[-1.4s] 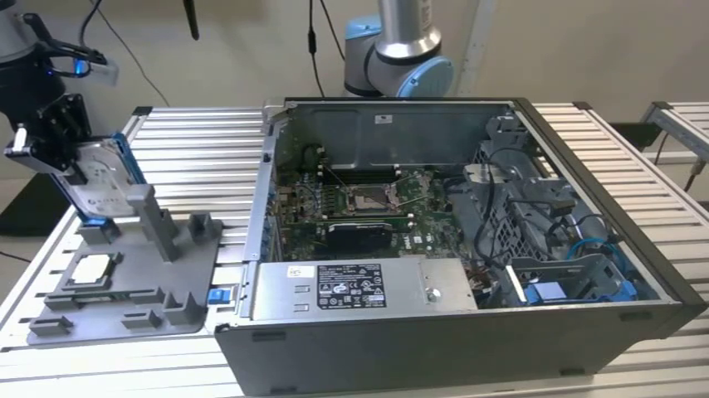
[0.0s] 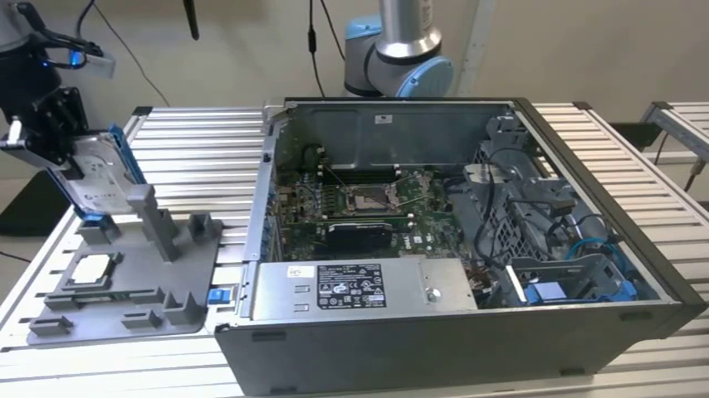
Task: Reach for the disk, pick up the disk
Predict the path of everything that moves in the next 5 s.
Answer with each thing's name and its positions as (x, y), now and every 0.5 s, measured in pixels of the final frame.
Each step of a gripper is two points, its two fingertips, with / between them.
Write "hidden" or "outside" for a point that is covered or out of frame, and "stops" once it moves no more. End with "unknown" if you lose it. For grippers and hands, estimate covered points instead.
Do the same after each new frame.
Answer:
hard drive in blue caddy: (103, 177) (102, 176) (102, 174) (101, 173) (100, 171) (100, 170) (98, 169) (97, 167) stops
gripper: (83, 174)/(83, 174) (82, 173)/(82, 173) (81, 171)/(81, 171) (80, 170)/(80, 170) (80, 169)/(80, 169) (79, 168)/(79, 168) (78, 166)/(78, 166) stops

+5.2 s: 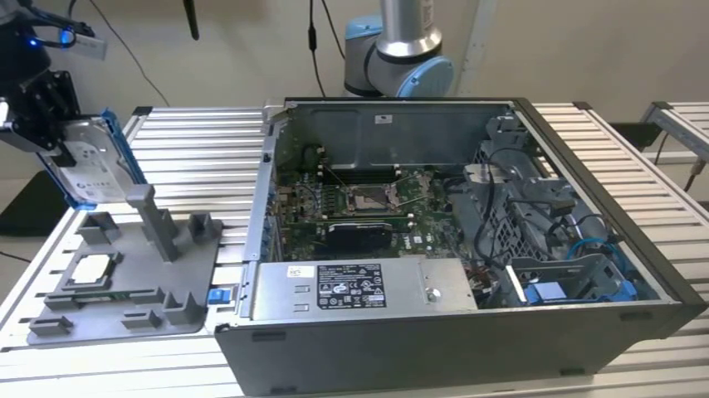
hard drive in blue caddy: (94, 163) (92, 158) (89, 154) (86, 150) (84, 146) (82, 144) (81, 142) (80, 140) (79, 138) (78, 136) (74, 130)
gripper: (75, 162)/(75, 162) (75, 161)/(75, 161) (74, 161)/(74, 161) (70, 154)/(70, 154) (64, 144)/(64, 144) (62, 141)/(62, 141) (61, 139)/(61, 139) (60, 138)/(60, 138) (60, 138)/(60, 138) (58, 135)/(58, 135) (55, 130)/(55, 130)

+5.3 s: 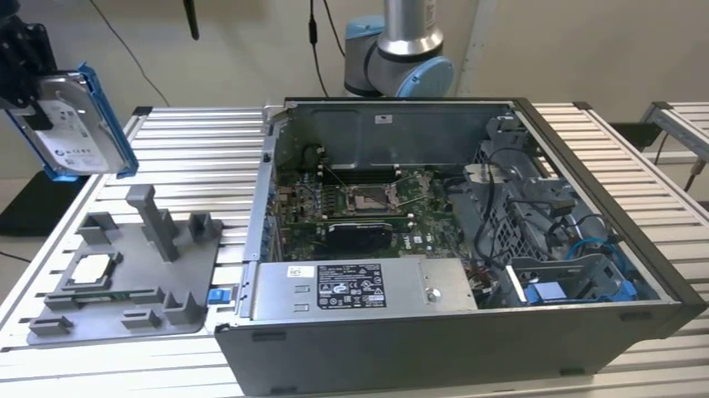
hard drive in blue caddy: (71, 126) (64, 115) (55, 102) (48, 91) (42, 81) (39, 75) (35, 70) (35, 68) (36, 67) (42, 67) (47, 67)
gripper: (51, 125)/(51, 125) (44, 112)/(44, 112) (35, 99)/(35, 99) (28, 88)/(28, 88) (22, 79)/(22, 79) (18, 72)/(18, 72) (16, 68)/(16, 68) (14, 66)/(14, 66) (14, 66)/(14, 66) (18, 66)/(18, 66) (28, 65)/(28, 65)

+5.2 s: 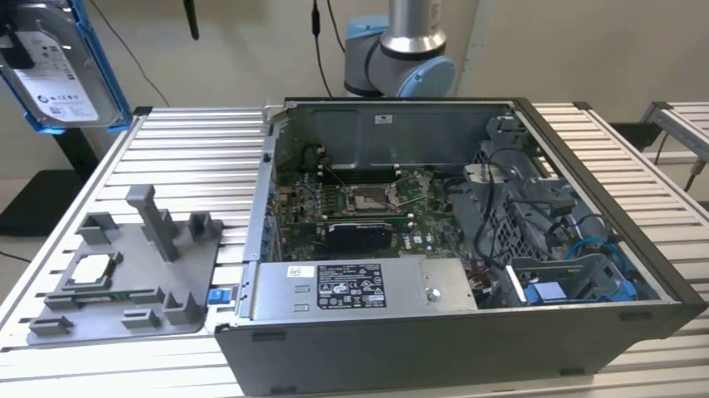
hard drive in blue caddy: (49, 67) (63, 67) (75, 67) (88, 67) (100, 67) (112, 67) (124, 66) (135, 66) (148, 66) (161, 66) (176, 66)
gripper: (33, 65)/(33, 65) (50, 65)/(50, 65) (64, 65)/(64, 65) (77, 64)/(77, 64) (87, 64)/(87, 64) (99, 64)/(99, 64) (111, 64)/(111, 64) (122, 63)/(122, 63) (133, 63)/(133, 63) (145, 63)/(145, 63) (162, 62)/(162, 62)

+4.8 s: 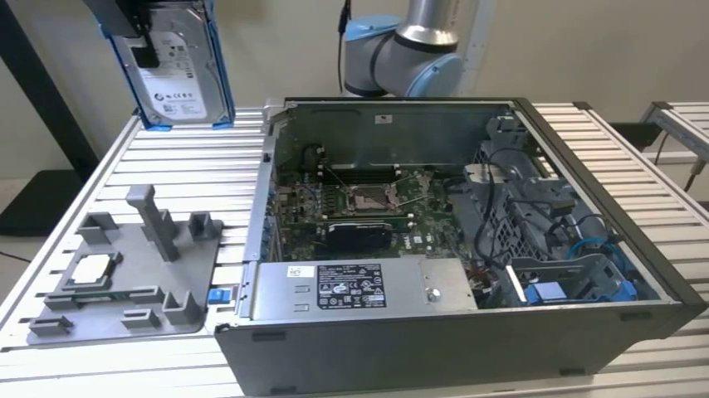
hard drive in blue caddy: (168, 66) (187, 66) (203, 65) (215, 65) (229, 65) (243, 65) (255, 65) (267, 65) (279, 64) (292, 64) (305, 64)
gripper: (155, 63)/(155, 63) (174, 62)/(174, 62) (190, 62)/(190, 62) (203, 61)/(203, 61) (216, 61)/(216, 61) (228, 61)/(228, 61) (239, 61)/(239, 61) (252, 60)/(252, 60) (265, 60)/(265, 60) (279, 60)/(279, 60) (293, 59)/(293, 59)

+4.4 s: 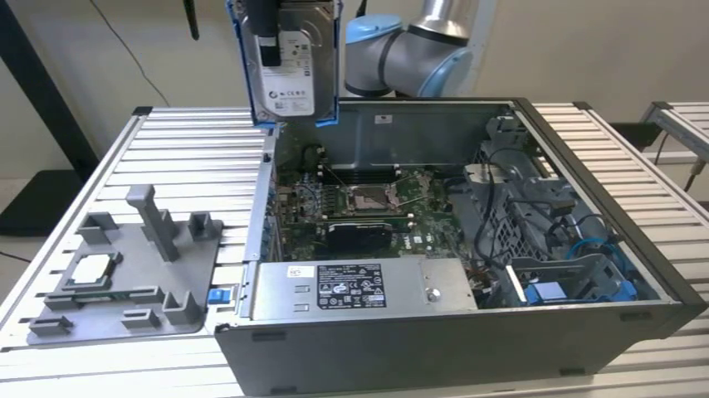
hard drive in blue caddy: (289, 64) (303, 64) (316, 64) (329, 64) (343, 64) (353, 64) (364, 64) (378, 63) (391, 63) (402, 63) (414, 63)
gripper: (276, 60)/(276, 60) (290, 59)/(290, 59) (303, 59)/(303, 59) (315, 59)/(315, 59) (326, 59)/(326, 59) (337, 58)/(337, 58) (348, 58)/(348, 58) (361, 58)/(361, 58) (372, 58)/(372, 58) (383, 57)/(383, 57) (395, 57)/(395, 57)

